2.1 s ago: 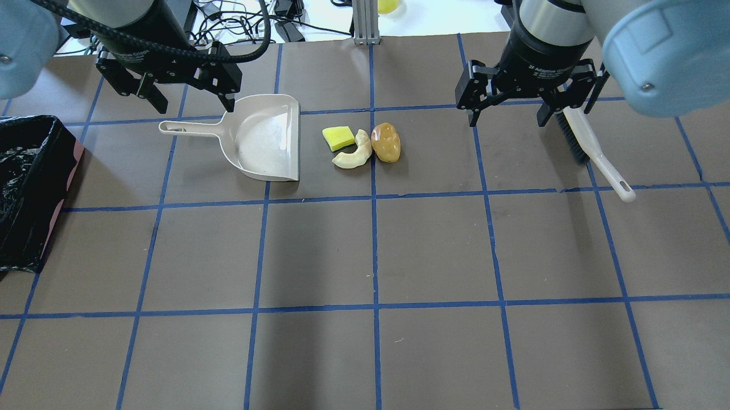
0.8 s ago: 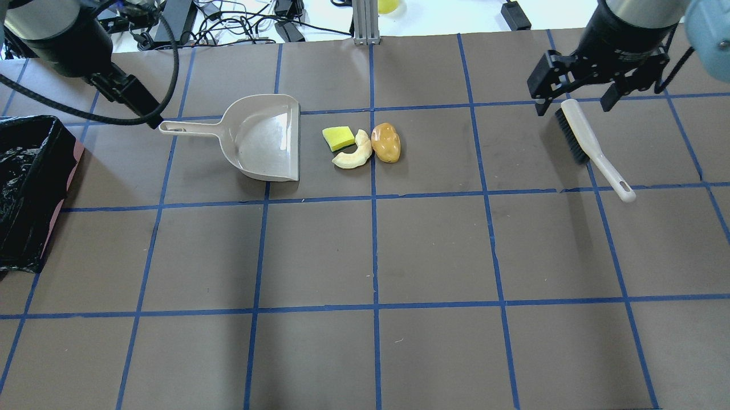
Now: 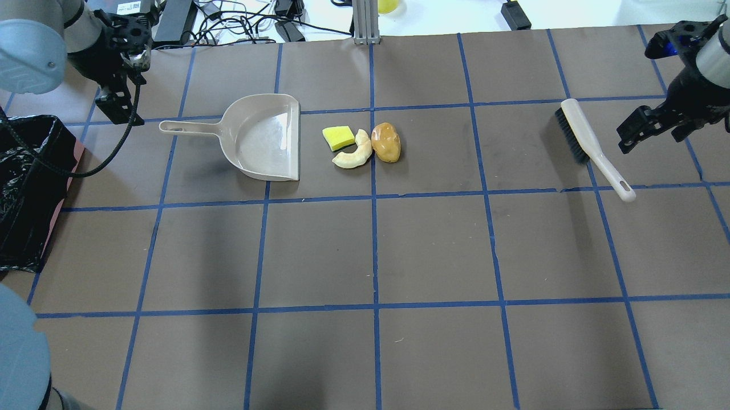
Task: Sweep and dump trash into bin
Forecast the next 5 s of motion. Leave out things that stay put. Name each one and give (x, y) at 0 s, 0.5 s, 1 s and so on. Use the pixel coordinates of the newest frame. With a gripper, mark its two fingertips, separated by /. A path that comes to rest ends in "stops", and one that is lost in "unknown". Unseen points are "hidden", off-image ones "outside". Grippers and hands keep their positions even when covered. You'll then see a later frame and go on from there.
white brush with black bristles: (591, 145) (591, 145) (591, 145) (591, 145) (590, 144) (588, 141) (580, 135) (537, 122) (493, 129) (461, 139) (432, 148)
robot's left gripper: (143, 89)/(141, 126) (161, 102)/(154, 133) (173, 105)/(166, 133) (179, 111)/(173, 139) (183, 112)/(177, 142) (187, 113)/(181, 143) (190, 116)/(184, 146) (193, 120)/(188, 146) (195, 133)/(193, 144) stops
robot's right gripper: (624, 149)/(673, 139) (615, 160)/(659, 151) (604, 169)/(642, 157) (595, 178)/(631, 168) (595, 183)/(622, 175) (605, 182)/(615, 179) (594, 172)/(605, 170) (537, 157)/(549, 156) (489, 165)/(501, 165) (457, 174)/(469, 175) (425, 181)/(437, 183)

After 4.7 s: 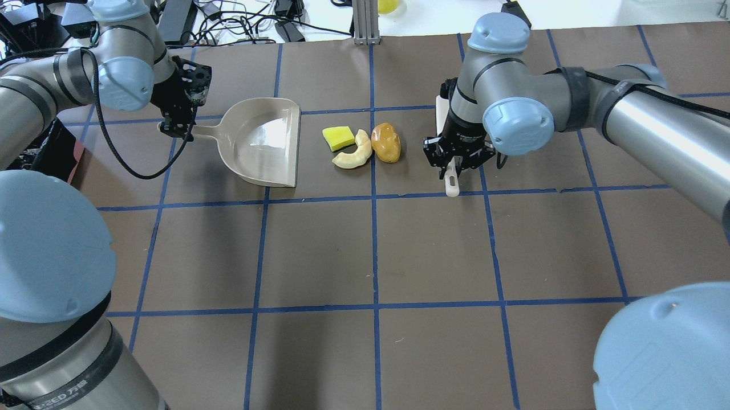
white brush with black bristles: (447, 143) (420, 151) (392, 154) (352, 153) (312, 153) (288, 155) (273, 155) (290, 139) (325, 117) (342, 118) (344, 128)
yellow sponge piece: (339, 138) (338, 138) (329, 138) (305, 138) (284, 138) hidden hidden hidden (282, 138) stops
pale curved bread piece: (355, 153) (354, 153) (352, 153) hidden hidden hidden hidden hidden (317, 156) stops
orange-brown bread roll: (386, 142) (385, 142) (378, 138) (337, 127) (301, 117) hidden hidden hidden (301, 110) stops
robot's right gripper: (442, 177)/(454, 177) (415, 186)/(427, 187) (385, 188)/(397, 190) (340, 181)/(352, 184) (302, 184)/(314, 188) (266, 185)/(278, 189) (244, 186)/(256, 190) (275, 169)/(287, 174) (322, 147)/(334, 149) (340, 149)/(352, 150) (345, 163)/(356, 164)

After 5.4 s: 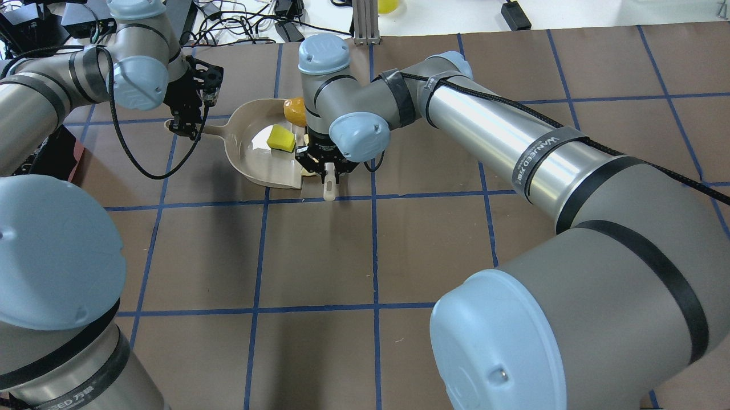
beige dustpan: (255, 141) (255, 141) (255, 141) (255, 141) (246, 133) (216, 127) (131, 127) (47, 127) (5, 128) hidden hidden
white brush with black bristles: (328, 146) (306, 160) (292, 161) (289, 156) (366, 136) (439, 123) (493, 128) (547, 132) (576, 137) (580, 141) (582, 143)
yellow sponge piece: (282, 138) (280, 138) (266, 143) (255, 146) (247, 138) (241, 132) hidden hidden hidden hidden hidden
pale curved bread piece: (310, 158) (277, 167) (266, 165) (259, 163) (254, 156) (250, 150) hidden hidden hidden hidden hidden
orange-brown bread roll: (301, 112) (284, 113) (271, 118) (261, 122) (251, 115) (243, 109) hidden hidden hidden hidden hidden
robot's left gripper: (200, 130)/(197, 141) (200, 130)/(197, 141) (200, 130)/(197, 140) (201, 129)/(198, 140) (195, 128)/(193, 138) (170, 117)/(168, 128) (79, 113)/(75, 124) outside outside outside outside
robot's right gripper: (325, 180)/(337, 181) (301, 195)/(313, 195) (273, 200)/(285, 201) (286, 191)/(298, 192) (342, 168)/(355, 169) (445, 159)/(459, 160) (530, 154)/(543, 154) (574, 170)/(587, 169) (584, 176)/(596, 175) stops

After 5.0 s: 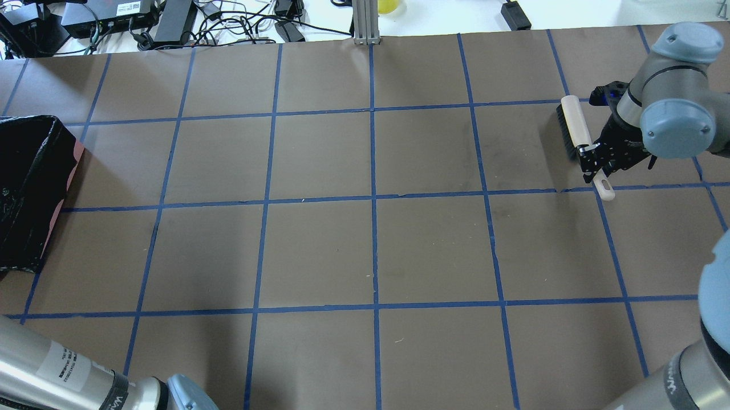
beige dustpan: hidden hidden hidden hidden hidden hidden hidden hidden (53, 111) (142, 109) (213, 112)
robot's left gripper: outside outside outside outside outside outside outside outside outside (56, 75)/(49, 88) (159, 108)/(155, 120)
robot's right gripper: (587, 180)/(599, 180) (583, 177)/(605, 177) (591, 153)/(638, 152) (594, 143)/(647, 147) (571, 115)/(629, 114) (522, 112)/(580, 110) (497, 118)/(554, 113) (502, 124)/(562, 120) (505, 132)/(565, 127) stops

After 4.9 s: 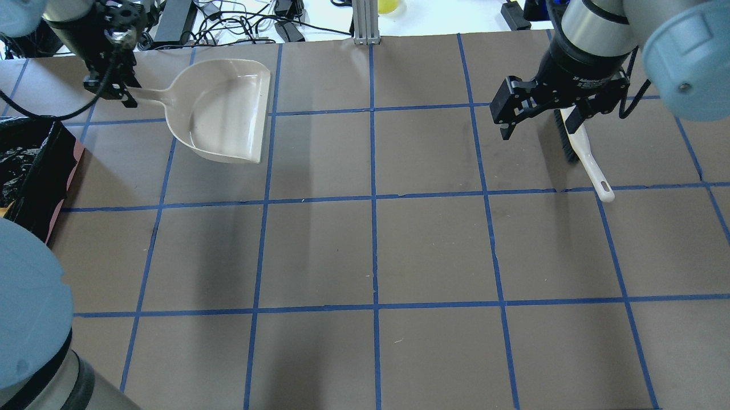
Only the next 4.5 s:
beige dustpan: (208, 108) (228, 124) (247, 139) (251, 143) (257, 146) stops
robot's left gripper: (140, 97)/(135, 109) (182, 129)/(179, 141) (188, 133)/(185, 144) (193, 136)/(191, 147) (201, 137)/(199, 147) (213, 127)/(210, 143) (220, 121)/(220, 140) (230, 117)/(245, 143) (194, 119)/(235, 141) (164, 143)/(223, 151)

